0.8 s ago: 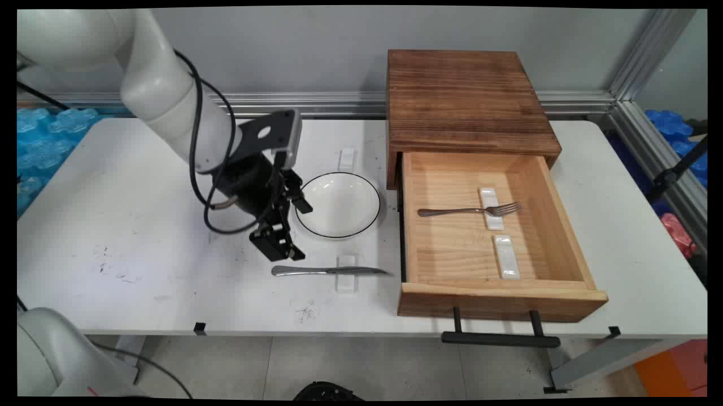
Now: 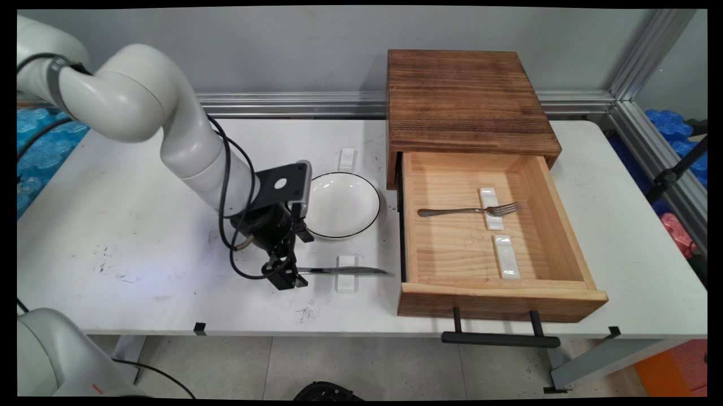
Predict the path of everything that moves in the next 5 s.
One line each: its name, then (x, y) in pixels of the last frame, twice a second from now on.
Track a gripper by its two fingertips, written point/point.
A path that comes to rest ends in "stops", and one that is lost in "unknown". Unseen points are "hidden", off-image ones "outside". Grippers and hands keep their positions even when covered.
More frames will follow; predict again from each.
silver table knife: (332, 271) (332, 271) (332, 271) (331, 270) (328, 267) (320, 257) (320, 232) (364, 196) (421, 183) (472, 193) (491, 216)
black robot gripper: (304, 283)/(311, 238) (313, 290)/(319, 245) (322, 287)/(327, 254) (323, 278)/(326, 262) (321, 273)/(324, 263) (315, 263)/(316, 253) (314, 239)/(315, 229) (356, 205)/(355, 194) (412, 193)/(409, 182) (463, 202)/(461, 191) (486, 225)/(483, 213)

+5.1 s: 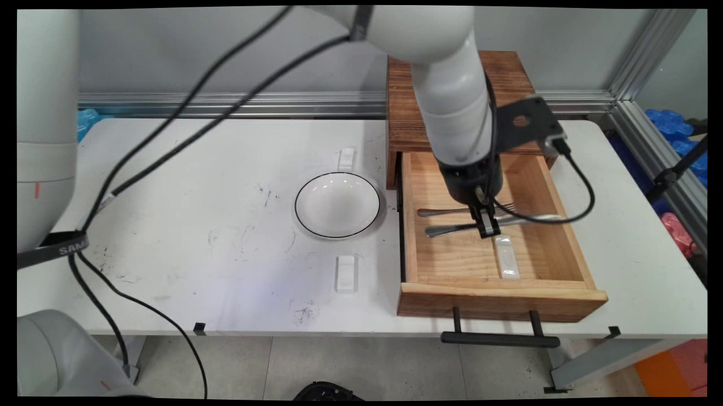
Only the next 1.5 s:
silver table knife: (495, 222) (491, 238) (488, 254) (485, 255)
black robot gripper: (490, 231)/(487, 220) (487, 246)/(484, 235) (483, 261)/(481, 250) (483, 262)/(481, 251)

